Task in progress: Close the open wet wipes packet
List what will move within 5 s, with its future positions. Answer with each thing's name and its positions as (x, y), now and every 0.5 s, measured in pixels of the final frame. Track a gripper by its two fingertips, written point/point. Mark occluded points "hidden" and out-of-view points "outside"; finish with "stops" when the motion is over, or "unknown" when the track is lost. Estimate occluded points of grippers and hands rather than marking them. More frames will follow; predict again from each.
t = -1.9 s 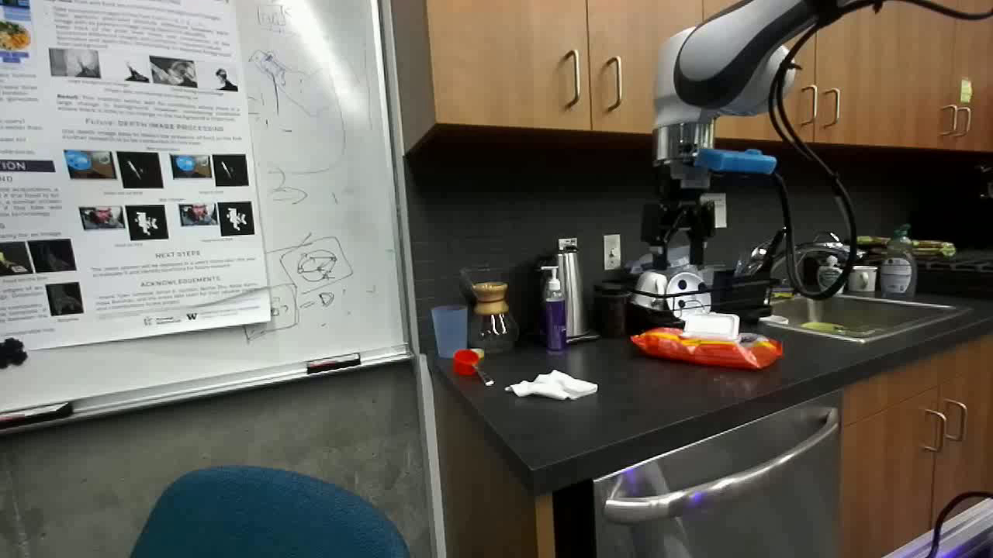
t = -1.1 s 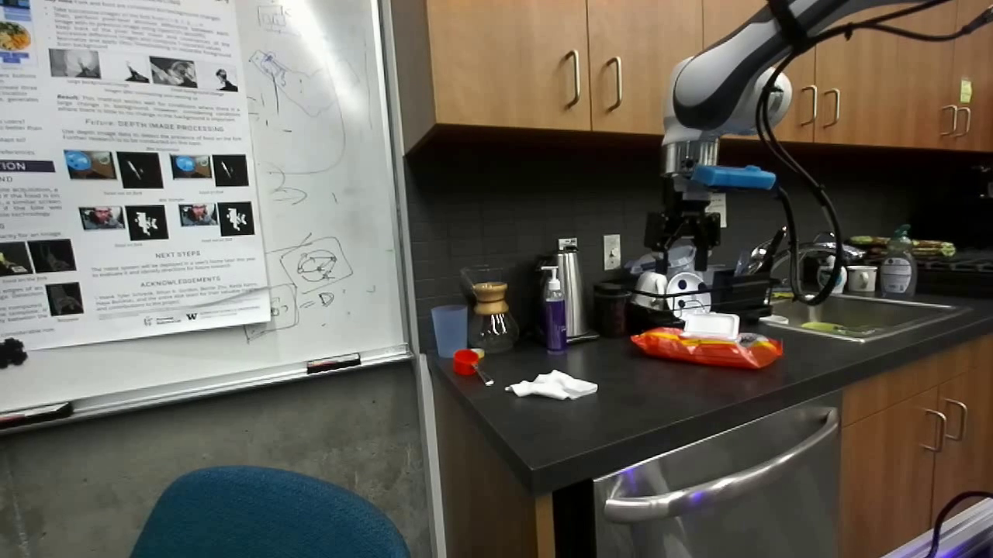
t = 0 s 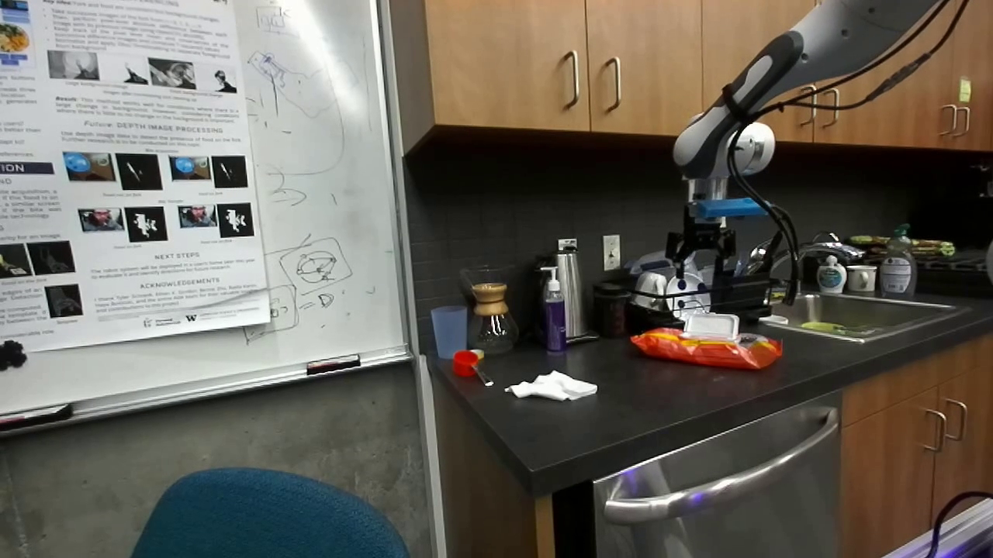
gripper: (717, 277)/(682, 280) (720, 277)/(684, 280) (725, 282)/(689, 285) (744, 290)/(704, 293) (744, 292)/(702, 292) (743, 293)/(701, 292) (745, 299)/(703, 298) (751, 301)/(710, 301) (756, 306)/(716, 306) (761, 312)/(720, 312) (767, 318)/(726, 319)

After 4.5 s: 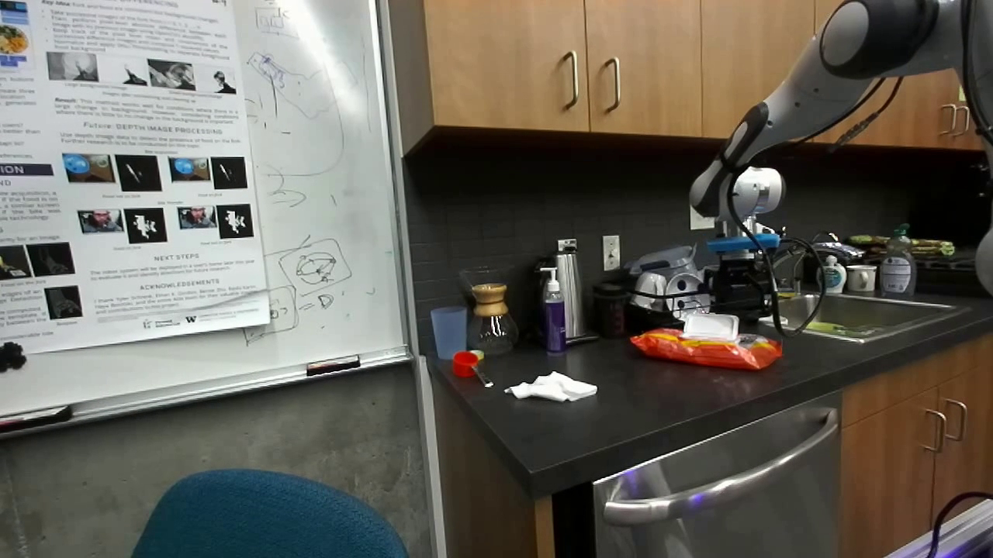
gripper: (762, 312)/(720, 312) (767, 318)/(726, 319) (770, 322)/(728, 324) (776, 324)/(733, 327) (777, 321)/(733, 324) (777, 322)/(733, 326) (776, 328)/(732, 331) (770, 333)/(727, 338) (760, 331)/(719, 336) stops

